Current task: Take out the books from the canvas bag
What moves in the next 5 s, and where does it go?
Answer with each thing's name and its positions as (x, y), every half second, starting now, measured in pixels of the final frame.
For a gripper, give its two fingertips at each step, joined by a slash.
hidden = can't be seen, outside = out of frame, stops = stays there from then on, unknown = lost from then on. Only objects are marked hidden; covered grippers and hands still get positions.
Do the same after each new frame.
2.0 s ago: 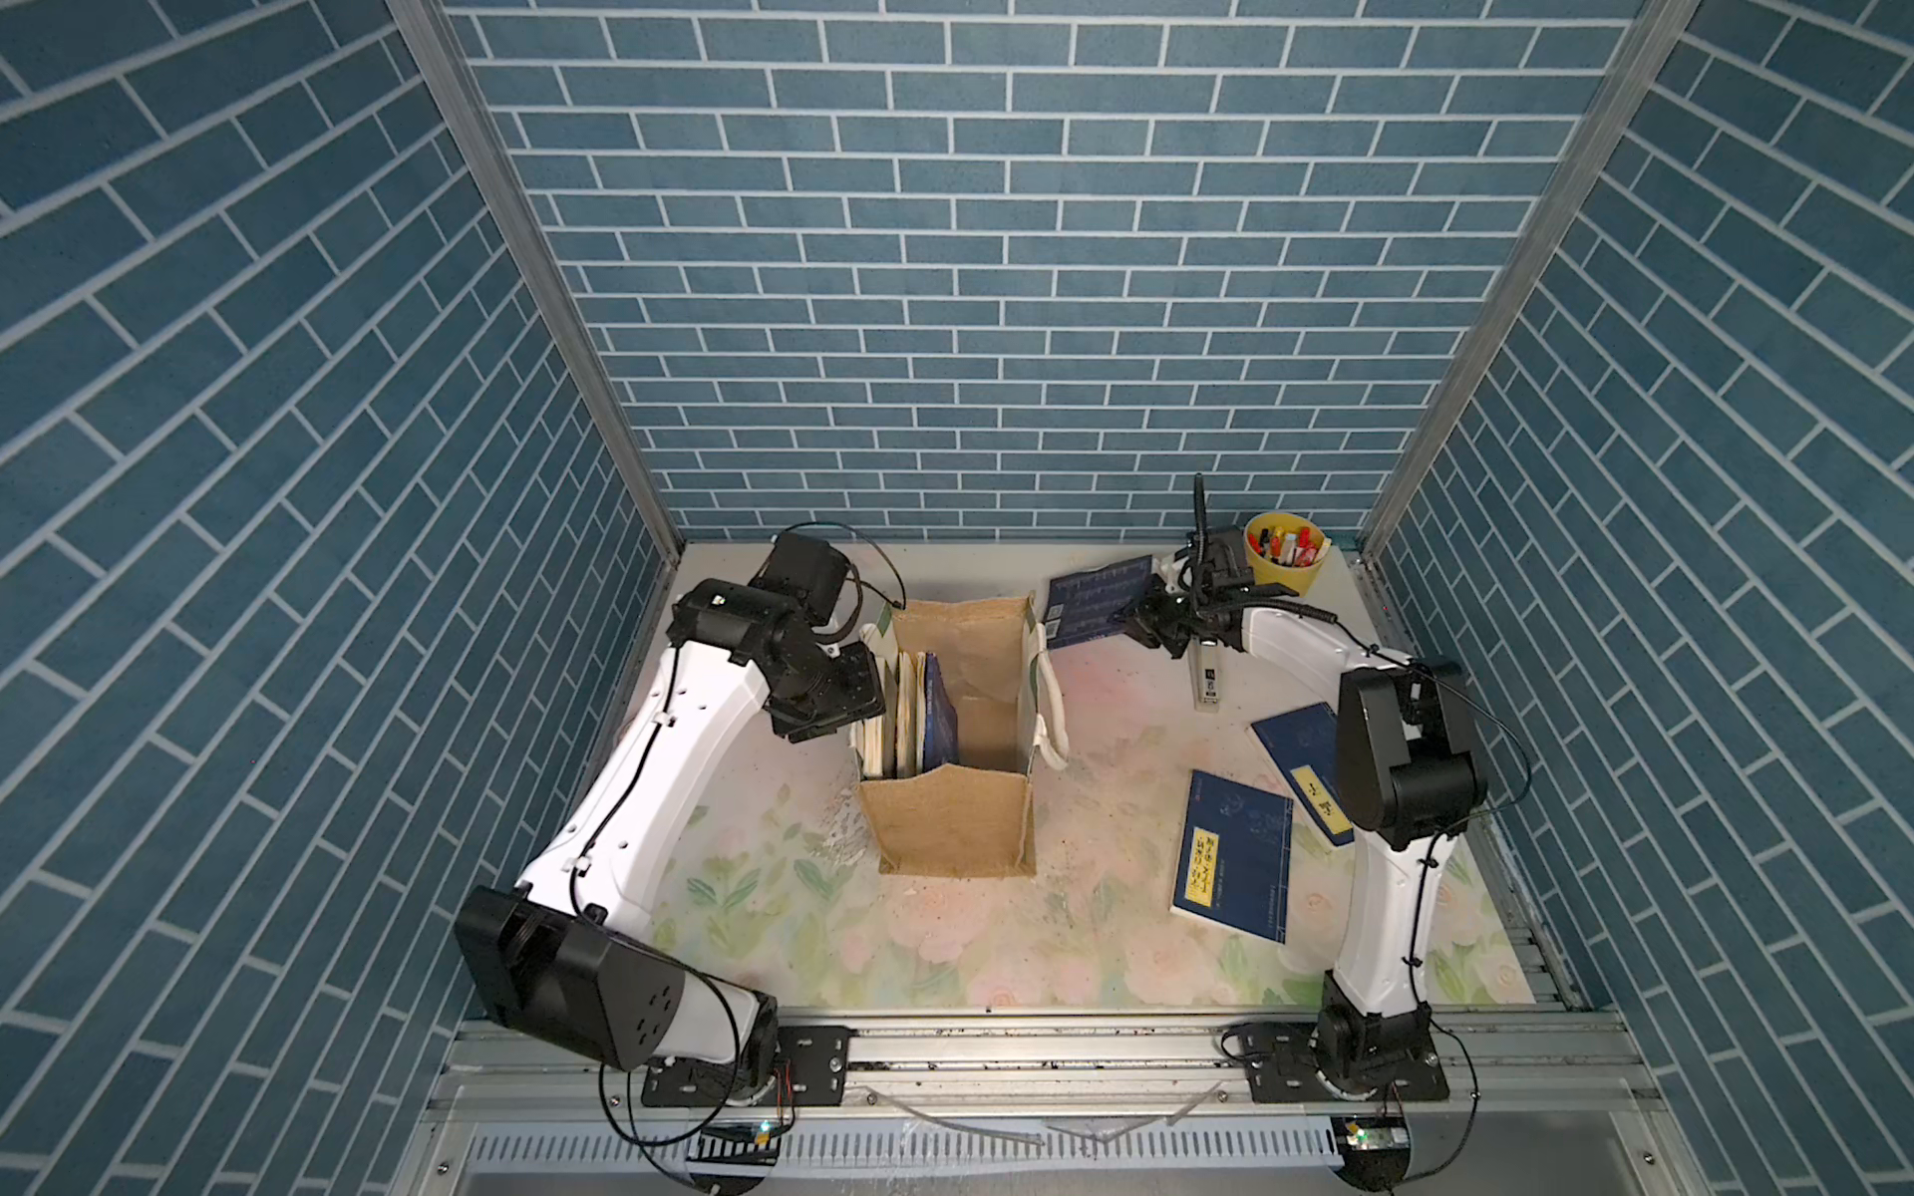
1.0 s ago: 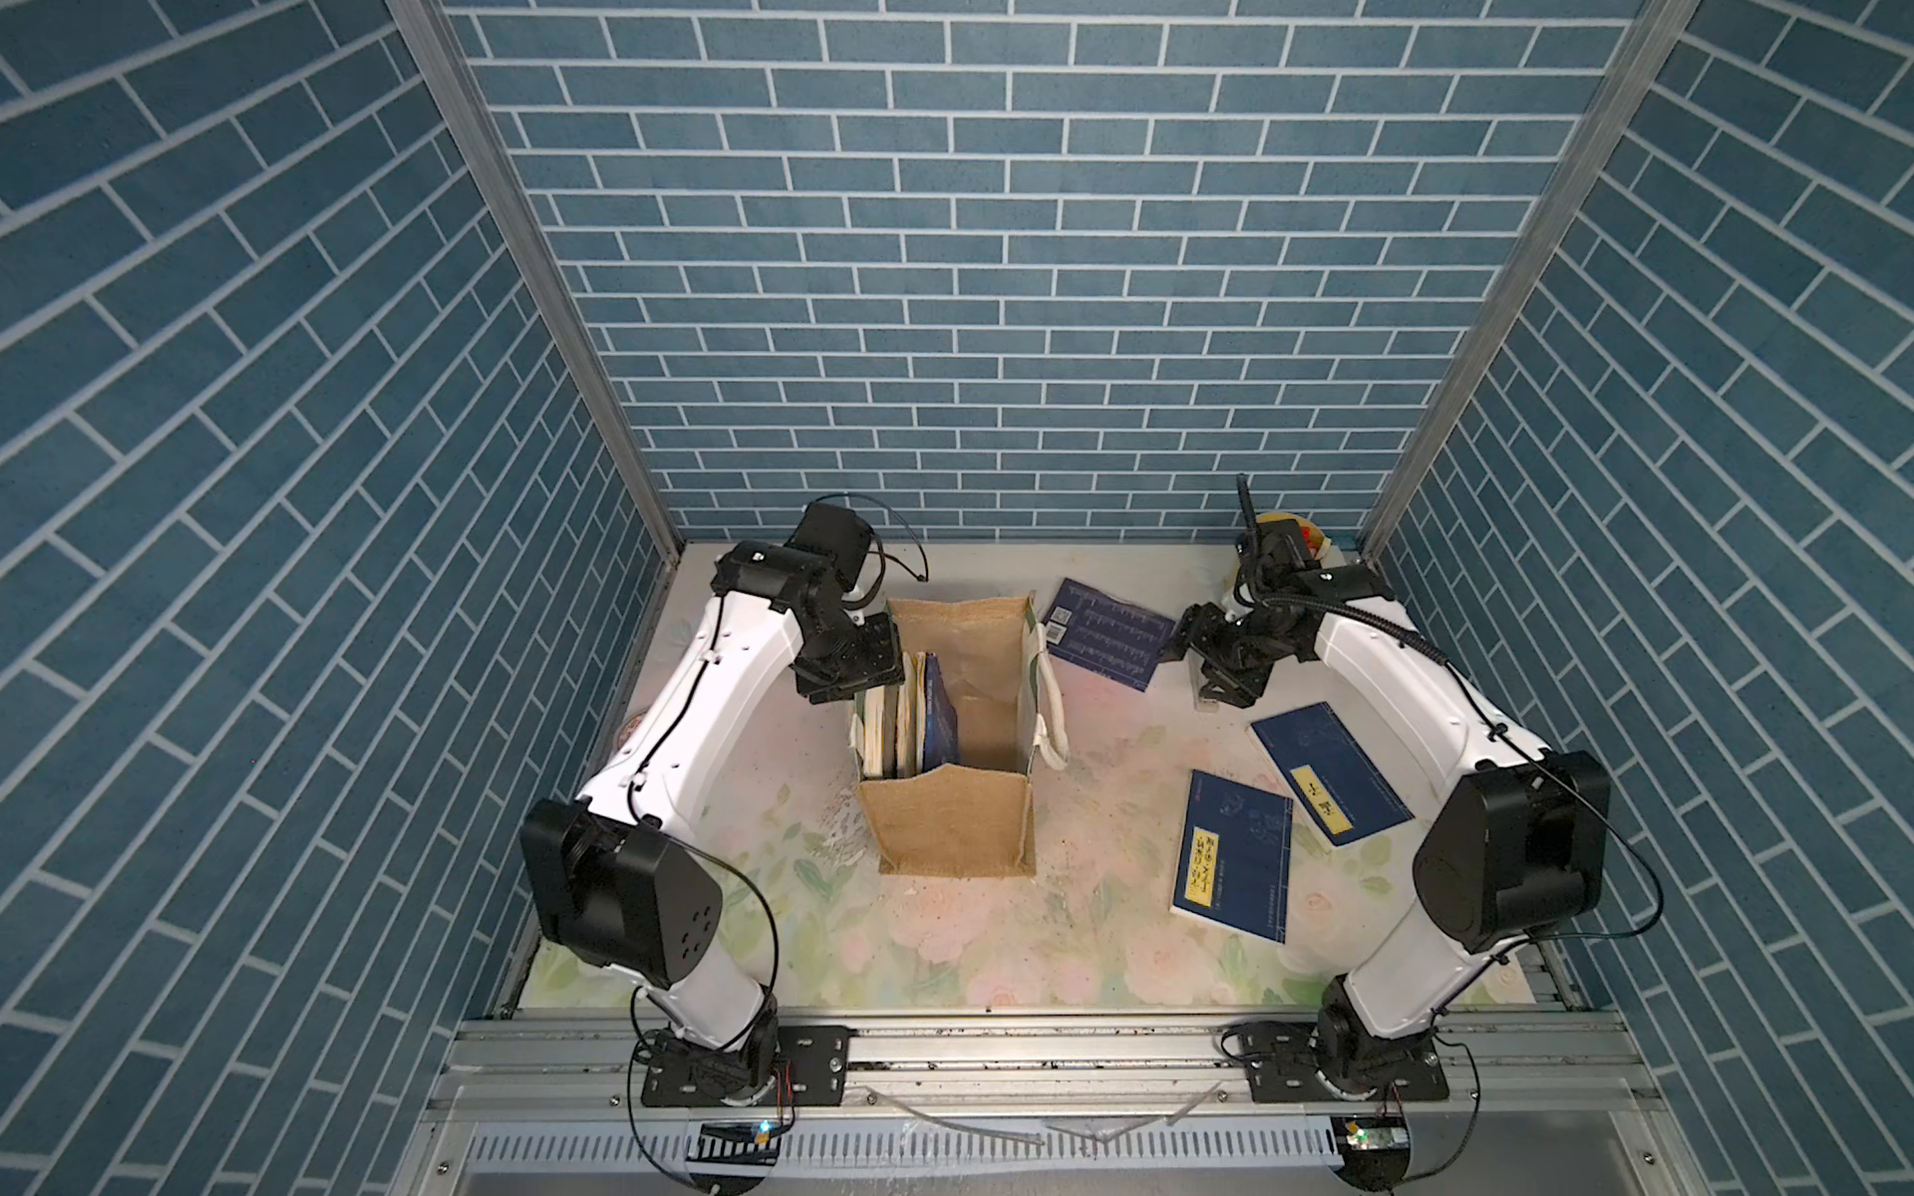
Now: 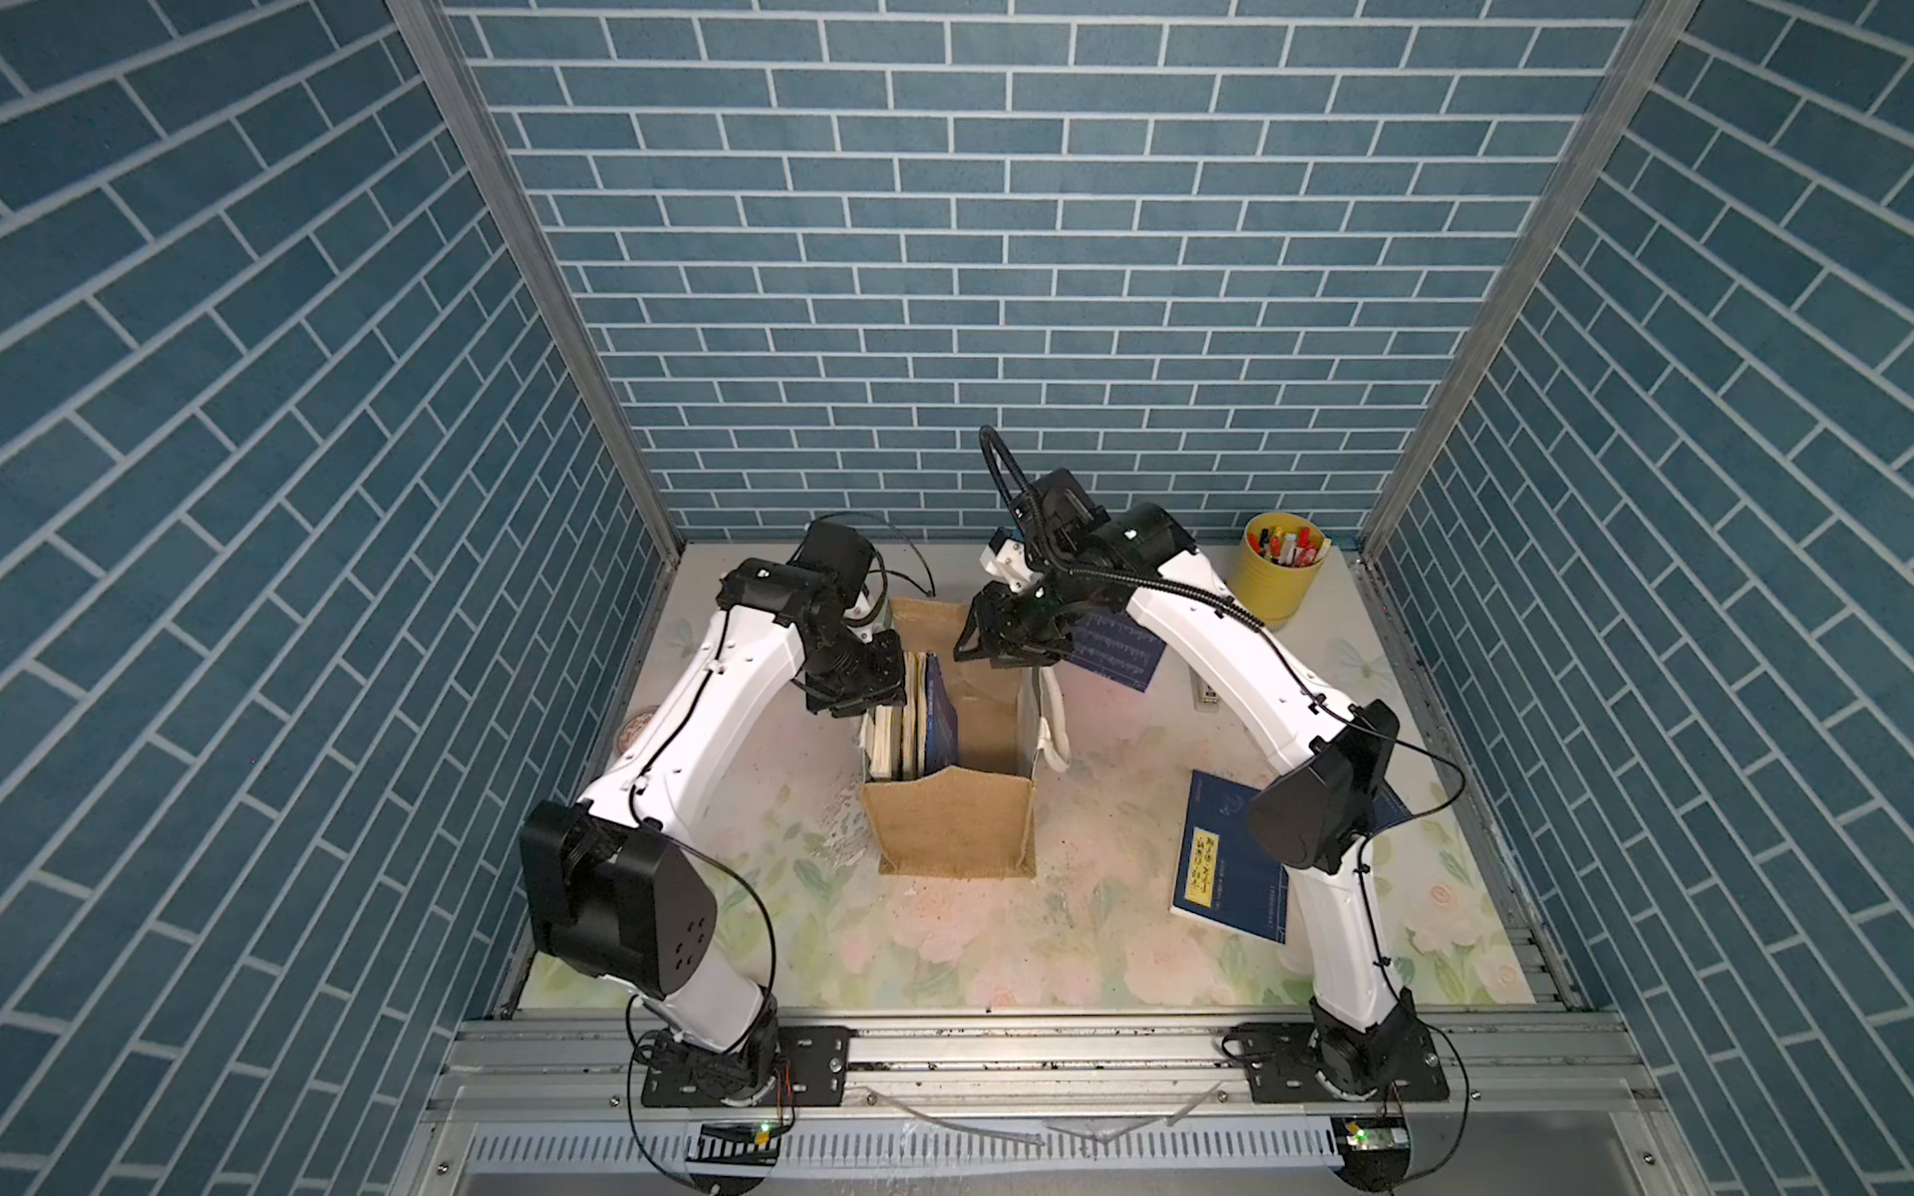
right gripper: (963, 634)/(960, 661) (938, 669)/(943, 696) (967, 666)/(968, 693) (950, 683)/(959, 710) (925, 704)/(943, 730) (927, 710)/(947, 732) (934, 716)/(954, 738) (926, 695)/(942, 718) stops

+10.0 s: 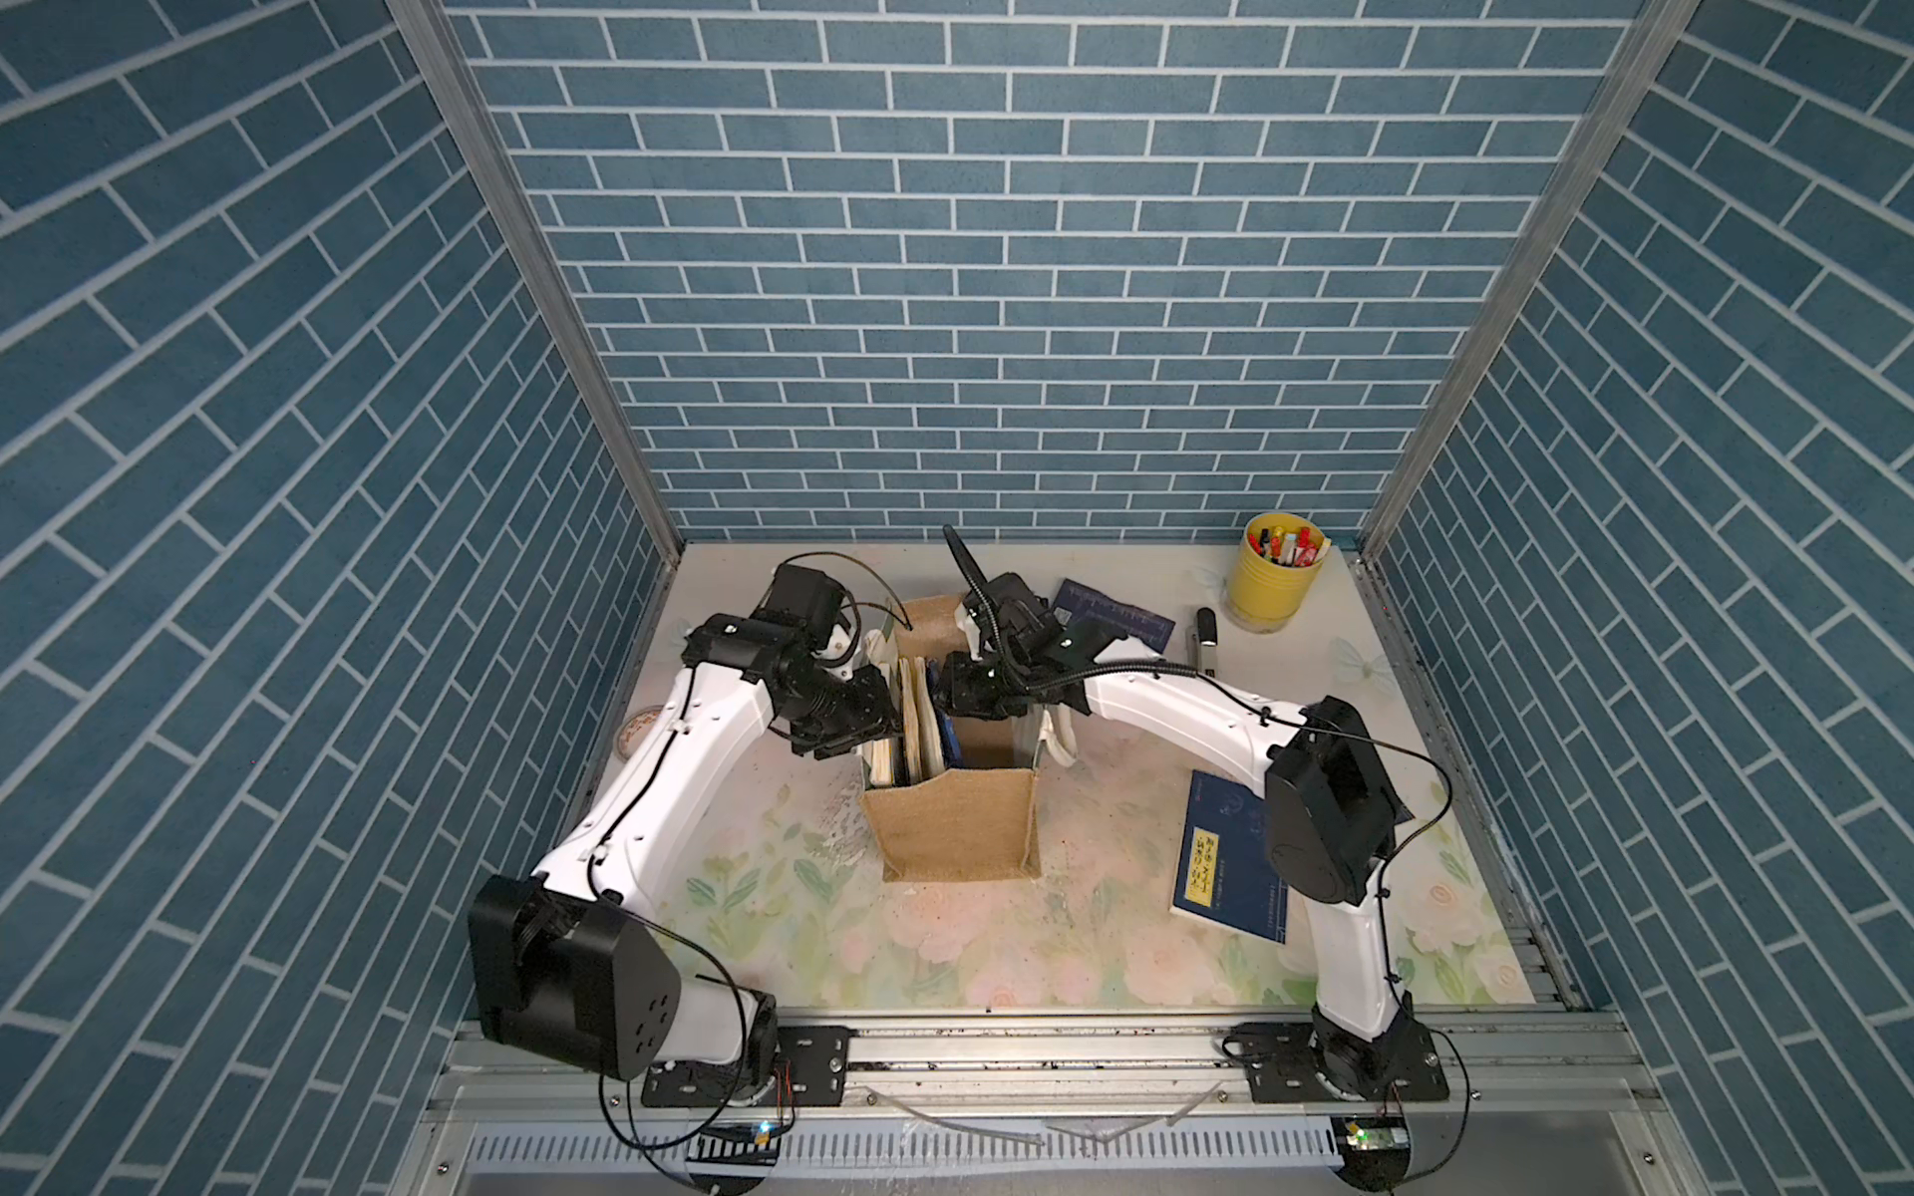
blue paperback with white text: (951, 721) (954, 721) (960, 721) (960, 718) (948, 715) (936, 712) (936, 711) (935, 705) (934, 680) (954, 628) (1002, 613)
left gripper: (894, 727)/(888, 712) (894, 727)/(888, 712) (894, 727)/(888, 712) (894, 727)/(888, 712) (894, 727)/(888, 712) (891, 724)/(888, 709) (888, 730)/(885, 715) (873, 745)/(870, 730) (858, 747)/(855, 733) stops
right gripper: (933, 688)/(951, 709) (939, 694)/(957, 712) (942, 697)/(957, 712) (939, 685)/(951, 700) (927, 670)/(936, 685) (912, 664)/(921, 679) (919, 663)/(928, 678) (924, 655)/(932, 670) (940, 620)/(945, 635) (972, 564)/(978, 579) (1028, 555)/(1033, 570)

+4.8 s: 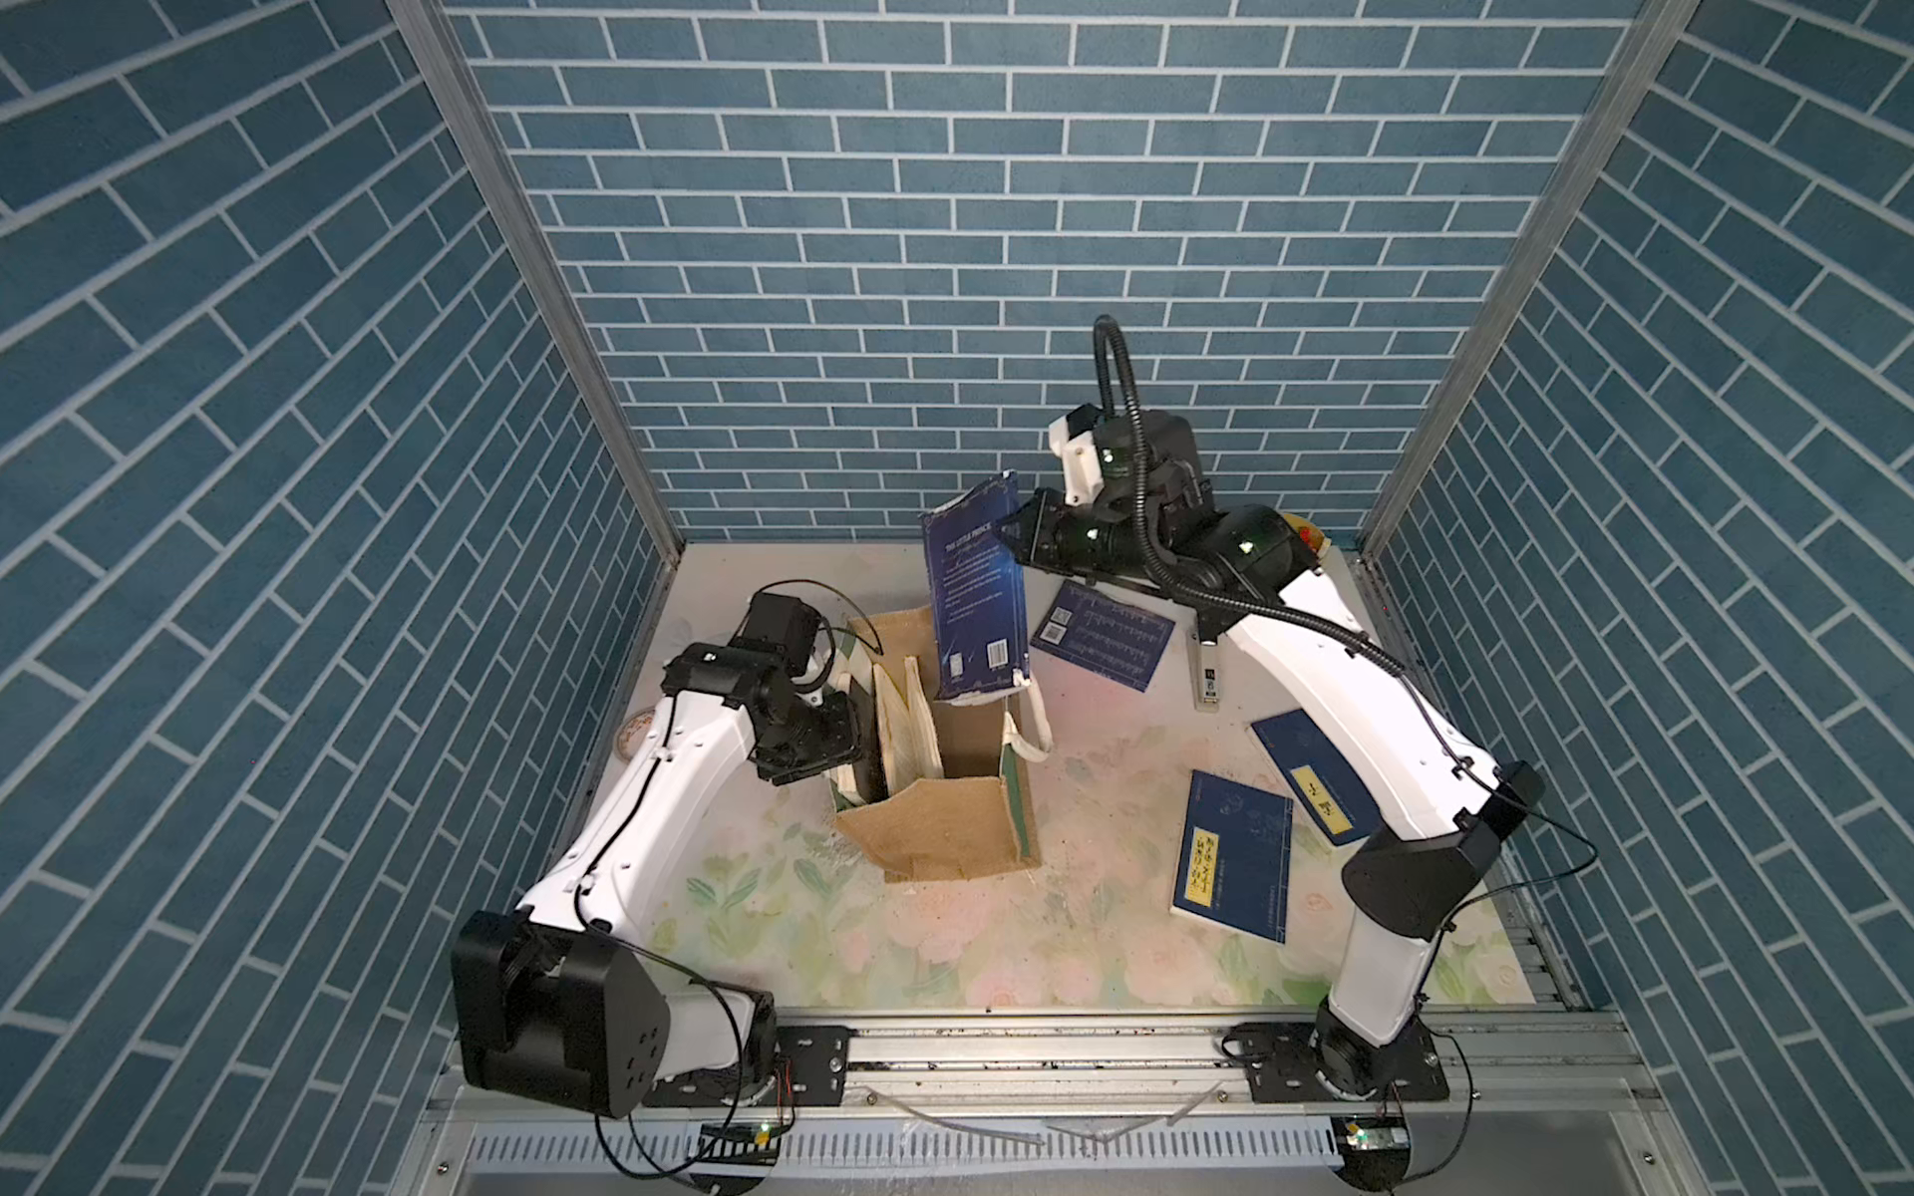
blue paperback with white text: (978, 589) (1037, 650) (1097, 711) (1092, 755) (1094, 777) stops
right gripper: (1002, 529)/(1008, 544) (1067, 593)/(1072, 608) (1132, 657)/(1135, 672) (1141, 713)/(1144, 728) (1165, 659)/(1162, 687) (1046, 637)/(1042, 668) (908, 647)/(907, 676) (900, 680)/(911, 708) (890, 697)/(912, 721) (893, 706)/(920, 725) (913, 718)/(934, 731)

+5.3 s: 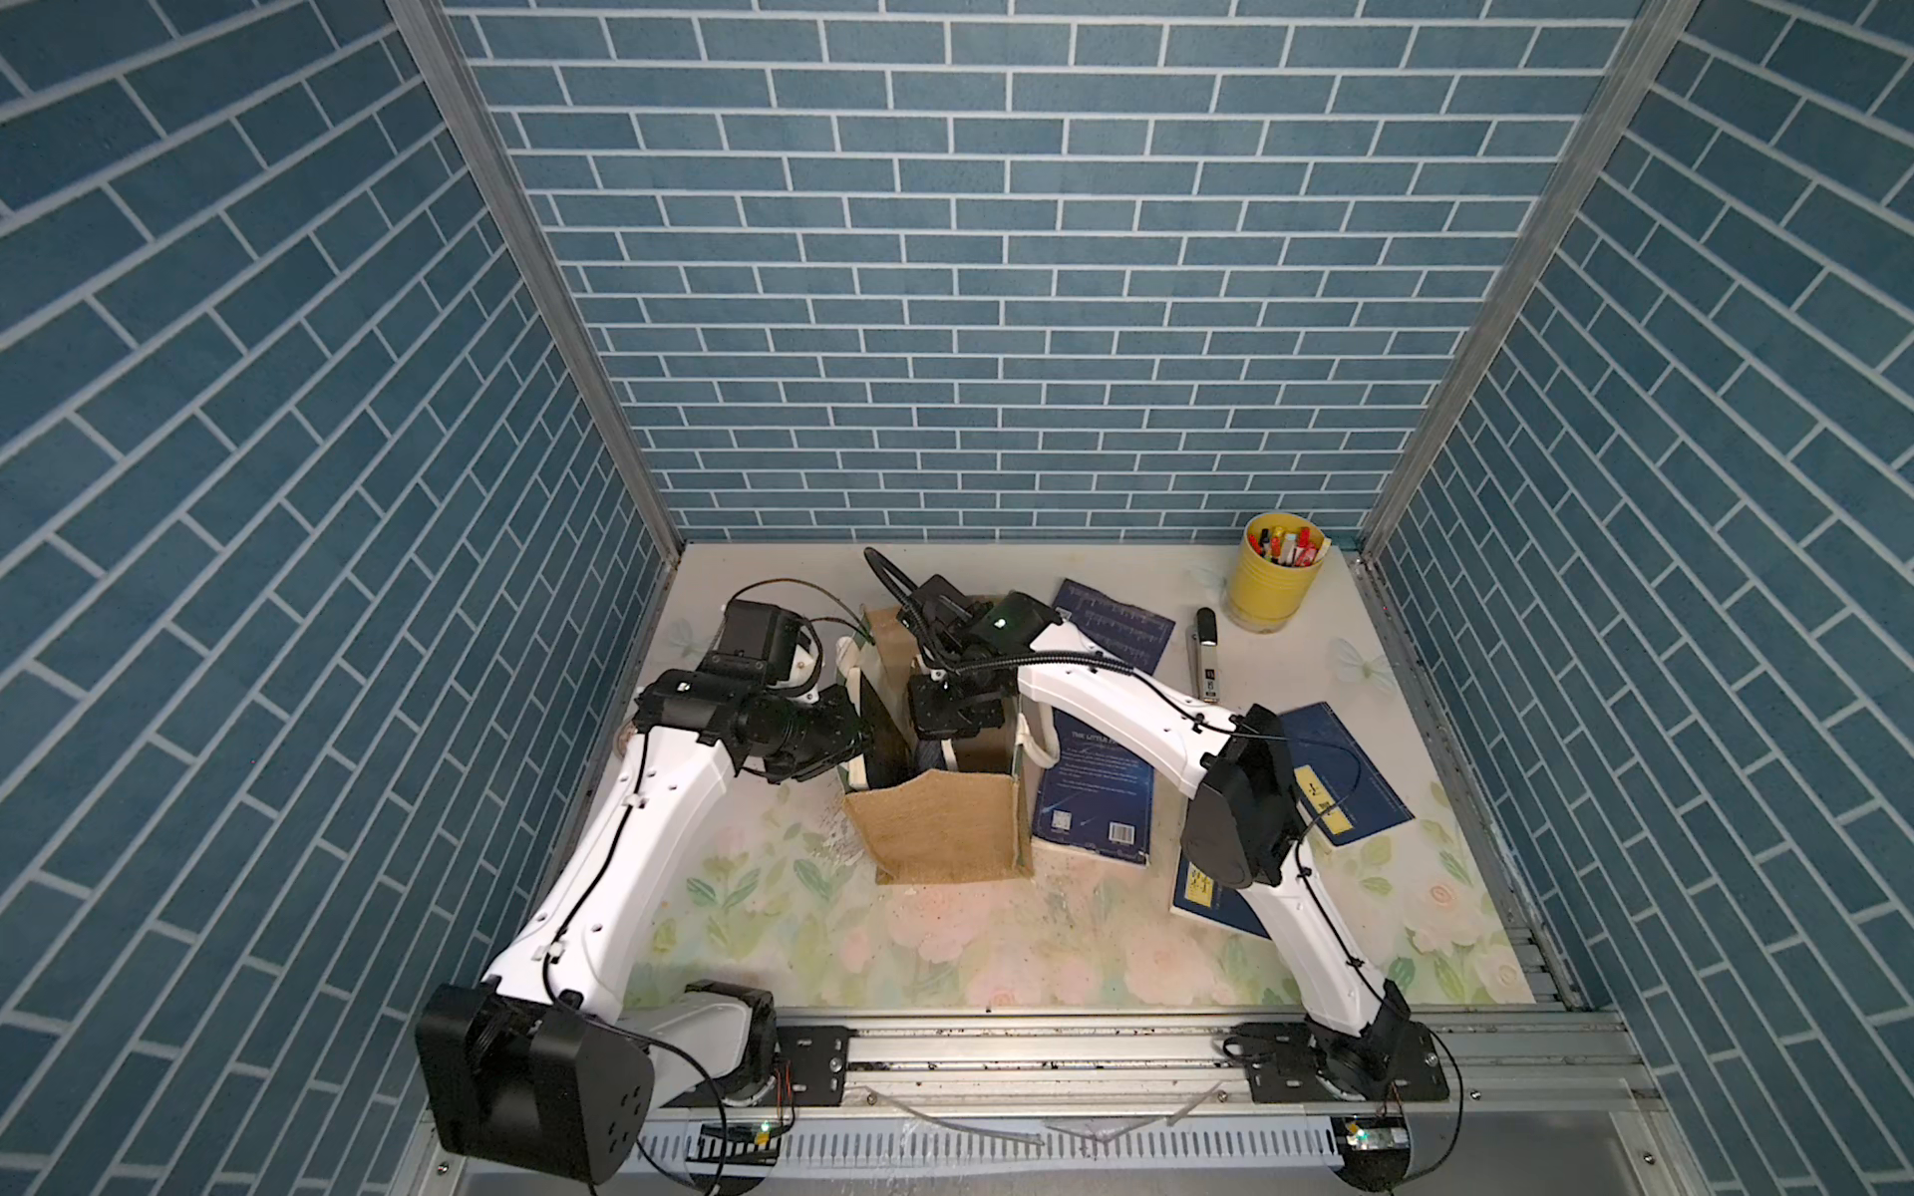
tan canvas bag: (945, 747) (944, 745) (942, 744) (938, 741) (919, 741) (913, 750) (911, 752) (884, 766) (845, 791) stops
book with blue and green landscape cover: (936, 724) (944, 688) (988, 612) (1076, 526) (1112, 572) (1023, 568) (1012, 578) (1017, 583) (1017, 583) (1017, 583) hidden
black book with gold lettering: (879, 739) (878, 739) (875, 738) (868, 736) (849, 740) (847, 745) (845, 746) (825, 753) (826, 769) (877, 783) (879, 784)
left gripper: (861, 747)/(858, 733) (860, 742)/(855, 727) (857, 739)/(854, 724) (851, 740)/(848, 725) (831, 747)/(828, 733) (833, 746)/(830, 731) (836, 742)/(833, 727) (814, 737)/(811, 721) (800, 712)/(797, 692) (781, 742)/(778, 724) (777, 759)/(775, 741)
right gripper: (915, 718)/(936, 730) (941, 663)/(955, 676) (995, 595)/(1006, 611) (1090, 514)/(1099, 532) (1125, 550)/(1133, 568) (1041, 547)/(1048, 566) (1035, 543)/(1047, 568) (1047, 548)/(1053, 577) (967, 588)/(963, 612) (893, 599)/(884, 627) (912, 673)/(904, 703)

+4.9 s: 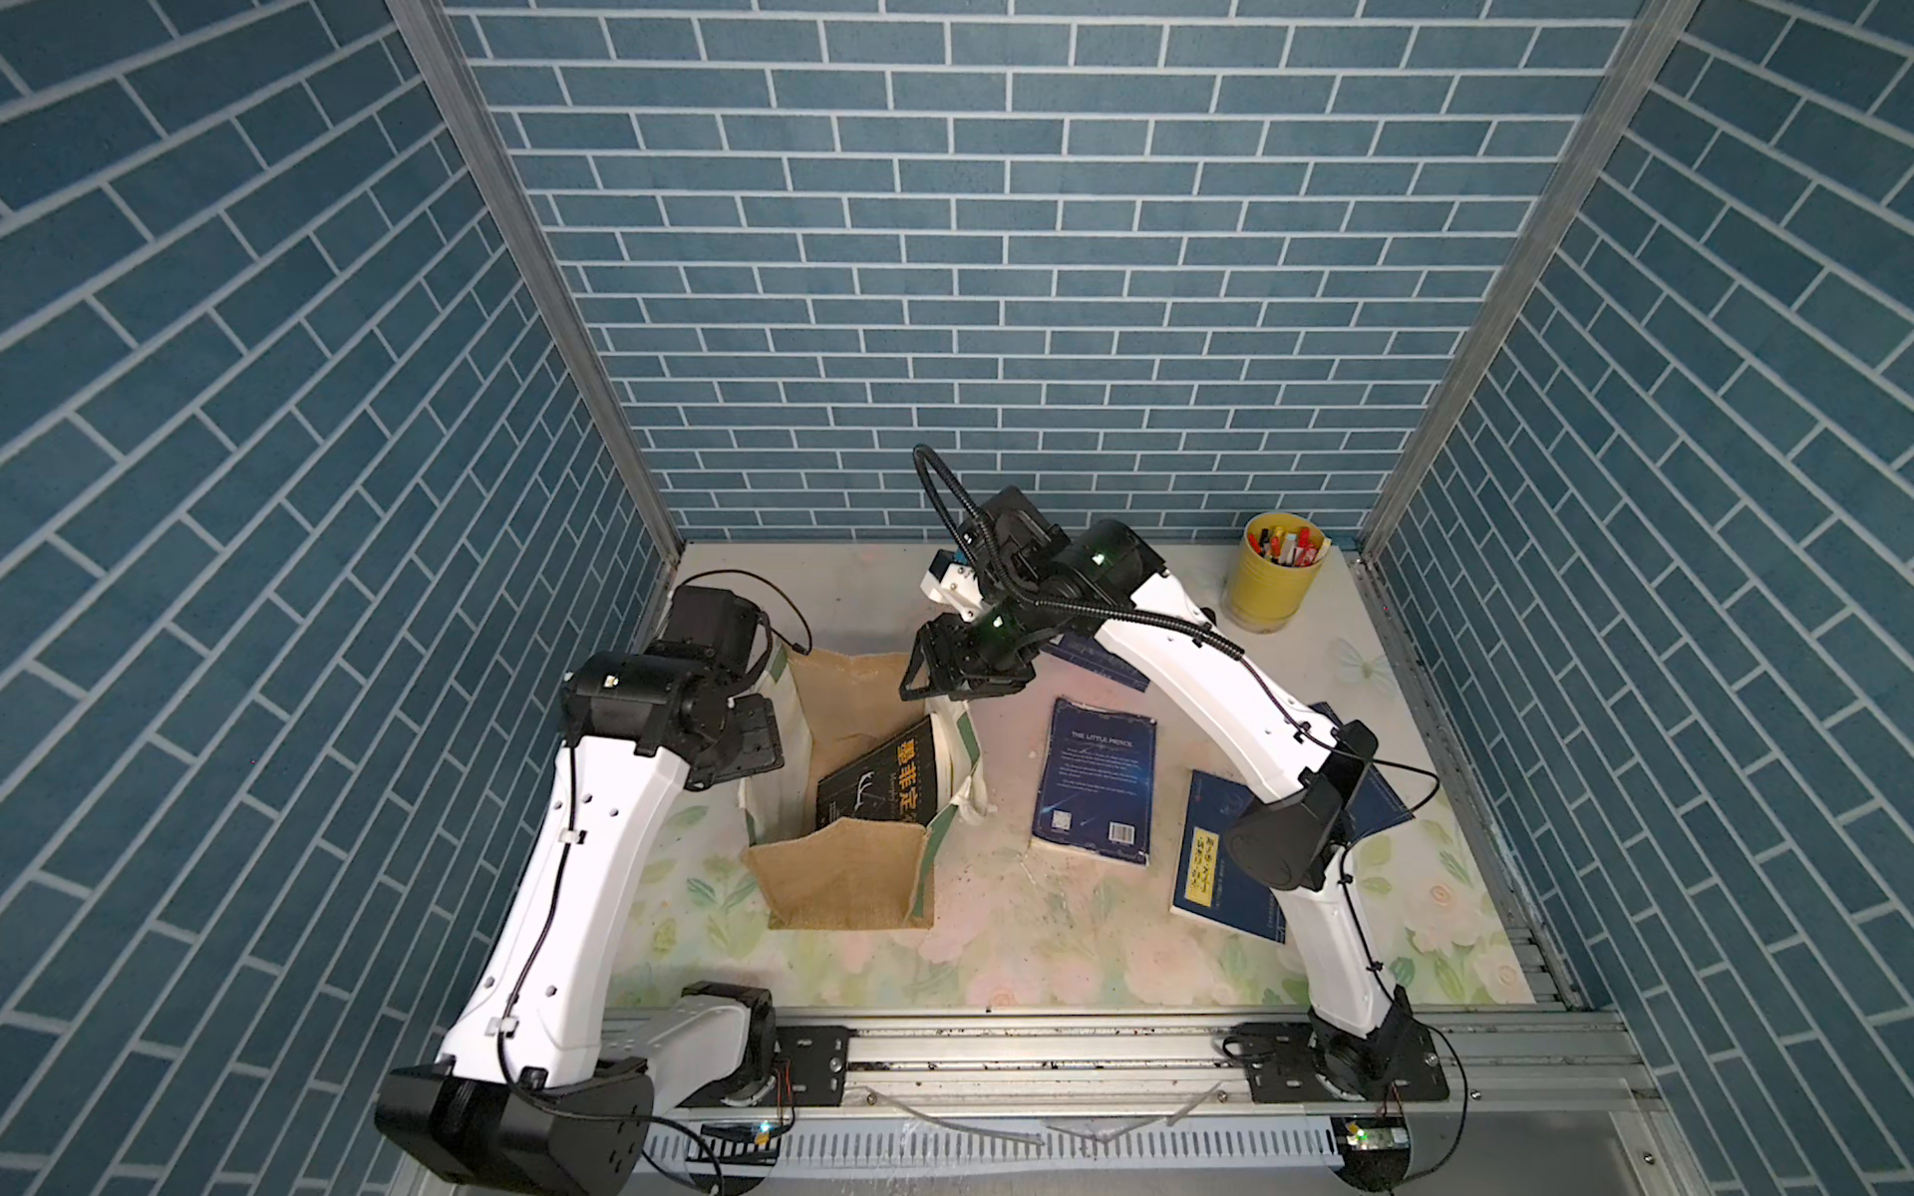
left gripper: (772, 756)/(769, 739) (802, 768)/(799, 750) (808, 771)/(805, 753) (815, 773)/(812, 755) stops
right gripper: (912, 664)/(903, 694) (912, 709)/(909, 739) (905, 709)/(907, 737) (898, 709)/(905, 736) (888, 713)/(898, 740) (871, 723)/(884, 750) (858, 731)/(874, 757) (861, 745)/(879, 772) (864, 760)/(884, 786) (879, 784)/(902, 811) (882, 761)/(899, 788)

